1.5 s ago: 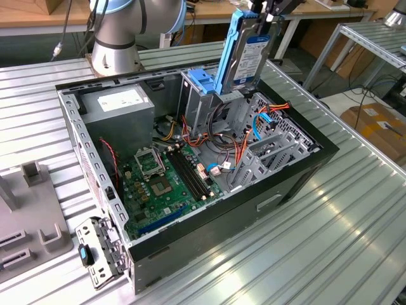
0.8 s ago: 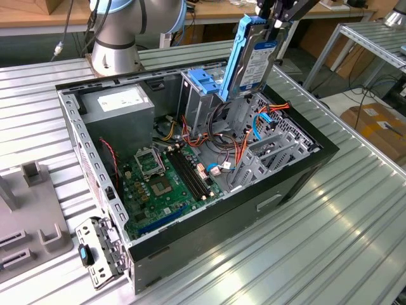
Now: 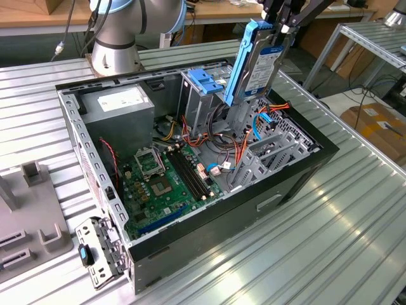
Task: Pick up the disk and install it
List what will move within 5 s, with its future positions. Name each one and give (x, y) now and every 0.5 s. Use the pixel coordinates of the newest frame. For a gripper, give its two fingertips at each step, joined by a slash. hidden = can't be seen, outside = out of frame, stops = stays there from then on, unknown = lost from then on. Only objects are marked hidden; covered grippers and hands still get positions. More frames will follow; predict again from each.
hard disk in blue caddy: (260, 62) (260, 61) (261, 61) (263, 62) (266, 63) (270, 65) (273, 67) (275, 69) (277, 71) stops
gripper: (265, 36)/(275, 43) (265, 36)/(275, 43) (266, 35)/(276, 42) (267, 31)/(278, 38) (270, 33)/(281, 40) (275, 36)/(286, 44) (282, 41)/(293, 49) (284, 43)/(295, 51) stops

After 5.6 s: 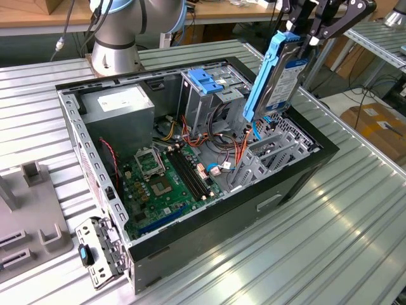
hard disk in blue caddy: (282, 76) (286, 81) (290, 86) (292, 88) (292, 90) (293, 92) (293, 93) stops
gripper: (290, 47)/(301, 56) (295, 51)/(307, 60) (302, 57)/(315, 66) (305, 61)/(317, 70) (305, 62)/(317, 72) (304, 63)/(317, 72) (304, 63)/(317, 72) (304, 65)/(316, 74) (303, 67)/(315, 76) stops

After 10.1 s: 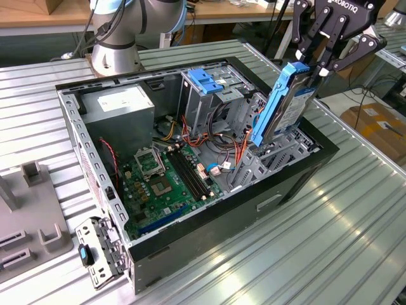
hard disk in blue caddy: (288, 102) (288, 103) (288, 104) (288, 107) (286, 112) (284, 116) (282, 119) (279, 123) (277, 128) (274, 133) (271, 138)
gripper: (299, 75)/(311, 84) (299, 75)/(311, 84) (299, 77)/(310, 86) (297, 81)/(309, 90) (296, 86)/(308, 95) (294, 90)/(305, 99) (293, 93)/(303, 102) (289, 99)/(300, 108) (287, 104)/(297, 113) (284, 110)/(294, 119) (281, 116)/(290, 125)

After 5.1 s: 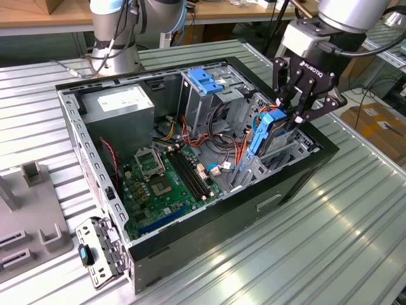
hard disk in blue caddy: (271, 139) (267, 147) (259, 161) stops
gripper: (280, 117)/(290, 126) (278, 122)/(287, 130) (277, 123)/(287, 132) (276, 122)/(288, 133) (274, 126)/(286, 137) (272, 130)/(283, 141) (271, 131)/(282, 143) (271, 131)/(282, 143) (271, 131)/(282, 142) (273, 128)/(285, 139) (273, 127)/(285, 138)

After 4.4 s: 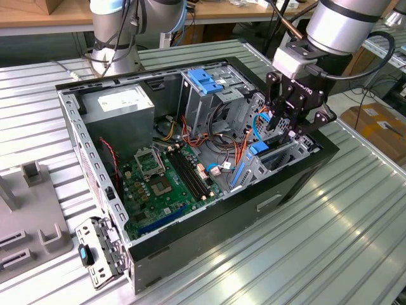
gripper: (273, 128)/(284, 140) (273, 127)/(285, 138) (273, 127)/(285, 138) (273, 126)/(284, 137) (271, 124)/(282, 135) (268, 121)/(280, 132) (266, 120)/(278, 130) (265, 118)/(276, 129) (264, 117)/(275, 127) (266, 115)/(277, 125) (269, 114)/(280, 124)

